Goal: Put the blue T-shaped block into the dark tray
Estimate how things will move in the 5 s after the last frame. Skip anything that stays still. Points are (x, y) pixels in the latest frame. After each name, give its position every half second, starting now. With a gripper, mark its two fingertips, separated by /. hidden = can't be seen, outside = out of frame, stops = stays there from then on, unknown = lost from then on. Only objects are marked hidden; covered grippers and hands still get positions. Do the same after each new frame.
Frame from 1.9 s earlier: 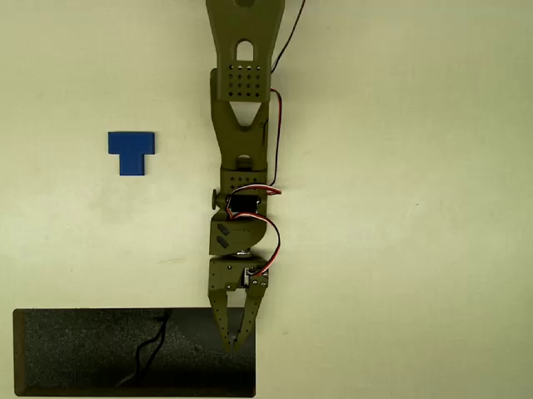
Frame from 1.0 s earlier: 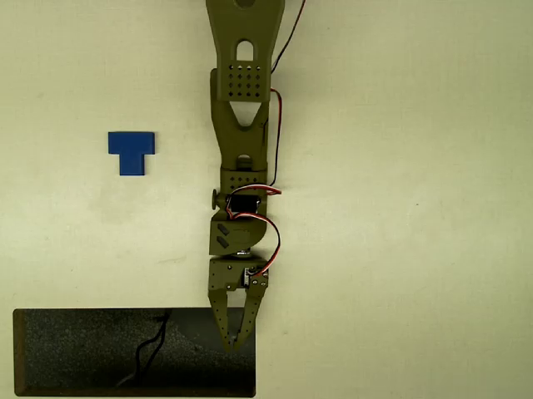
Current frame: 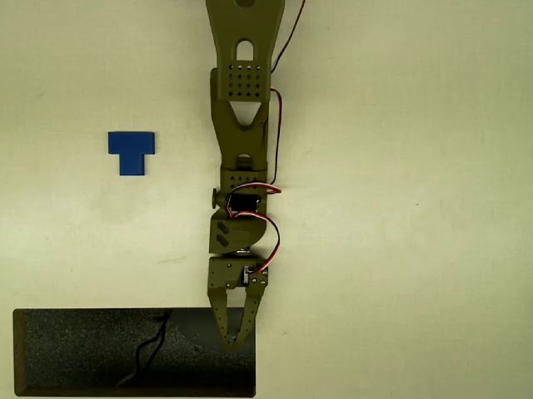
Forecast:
blue T-shaped block: (132, 152) (132, 152) (132, 152) (132, 152) (129, 180) (125, 210) (122, 230) (122, 230) (146, 246) (181, 267) (181, 267)
olive green gripper: (228, 350)/(236, 350) (212, 391)/(219, 392) (217, 150)/(224, 152) (144, 100)/(151, 101) (136, 143)/(142, 145) (128, 188)/(134, 190) (135, 184)/(142, 185) (102, 179)/(109, 180) (115, 217)/(122, 218) (159, 247)/(166, 247) (150, 216)/(157, 216)

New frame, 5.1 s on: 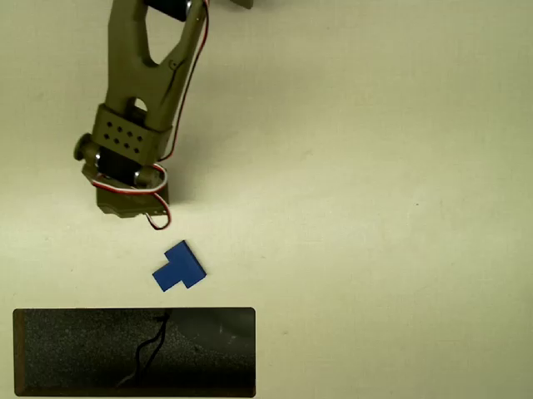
olive green gripper: (148, 209)/(155, 209) (178, 249)/(185, 248) (174, 325)/(181, 325) (194, 349)/(201, 350) (199, 347)/(206, 347) (206, 349)/(220, 350) stops

